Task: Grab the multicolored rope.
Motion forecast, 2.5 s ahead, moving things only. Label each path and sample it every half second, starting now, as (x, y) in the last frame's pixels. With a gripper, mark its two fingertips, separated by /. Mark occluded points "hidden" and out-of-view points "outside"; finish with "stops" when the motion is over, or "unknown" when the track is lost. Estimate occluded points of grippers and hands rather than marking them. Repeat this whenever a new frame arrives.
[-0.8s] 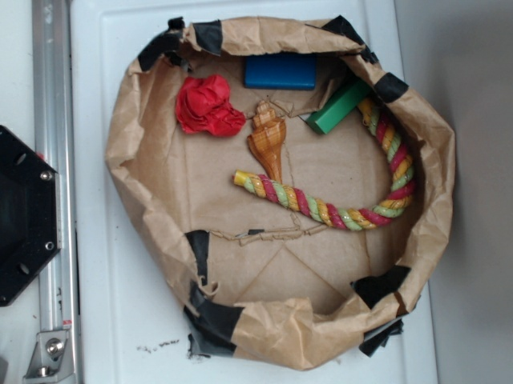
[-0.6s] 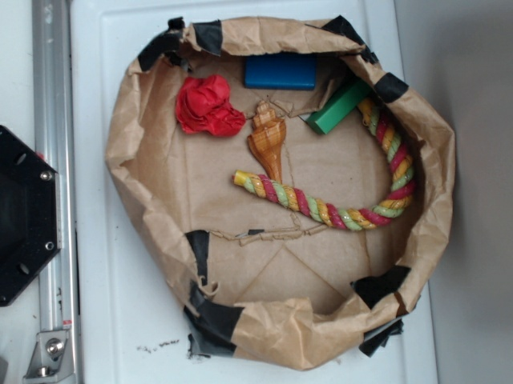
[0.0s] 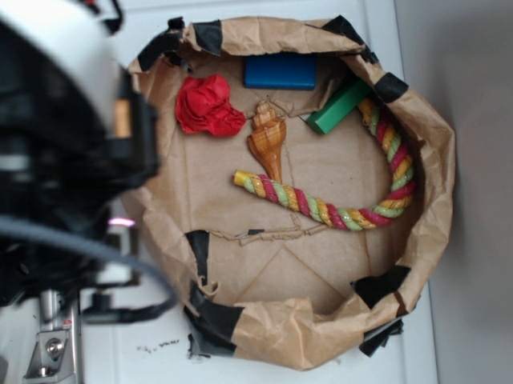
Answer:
robot's right gripper: (118, 127)/(121, 249) (257, 119)/(259, 210) (323, 167)/(321, 245) (359, 185)/(363, 256) (357, 196)/(361, 246) (324, 186)/(324, 226)

